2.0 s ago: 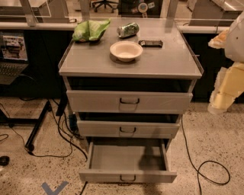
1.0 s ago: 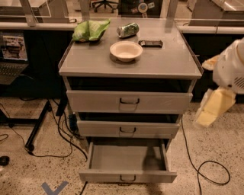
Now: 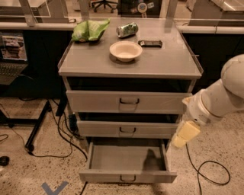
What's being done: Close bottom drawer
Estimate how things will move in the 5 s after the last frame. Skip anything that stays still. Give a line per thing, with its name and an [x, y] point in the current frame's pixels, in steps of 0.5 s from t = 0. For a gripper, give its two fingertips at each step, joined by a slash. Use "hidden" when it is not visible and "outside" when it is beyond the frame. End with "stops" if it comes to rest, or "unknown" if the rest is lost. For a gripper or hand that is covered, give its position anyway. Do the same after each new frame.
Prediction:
robot gripper: [174, 146]/[183, 101] [172, 138]/[179, 110] [170, 137]/[174, 121] [169, 140]/[169, 133] [162, 149]/[160, 145] [154, 153]/[152, 149] [149, 153]/[148, 150] [149, 161]/[148, 158] [150, 169]/[149, 166] [150, 176]/[149, 173] [151, 181]/[150, 177]

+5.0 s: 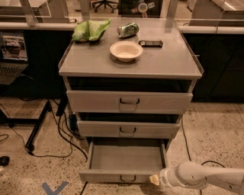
grey drawer with black handle: [128, 161] [128, 161] [128, 161] [128, 161] [128, 161] [128, 159] [127, 152] [127, 152] [127, 152] [127, 148] [127, 145]
robot gripper: [151, 181]/[150, 177] [150, 182]/[149, 178] [149, 185]/[148, 181] [148, 187]/[147, 184] [147, 186]/[146, 183] [146, 179]/[145, 176] [147, 171]/[146, 168] [147, 170]/[147, 167] [149, 168]/[148, 165] [152, 162]/[151, 159] [154, 157]/[153, 154]

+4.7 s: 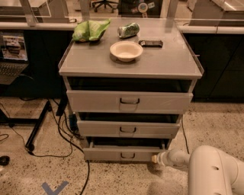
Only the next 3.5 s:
robot gripper: [153, 160]/[152, 157] [155, 155]/[154, 152] [156, 156]/[156, 153] [157, 161]/[157, 157] [158, 165]/[158, 161] [158, 165]/[158, 161] [153, 164]/[161, 160] [149, 163]/[163, 159]

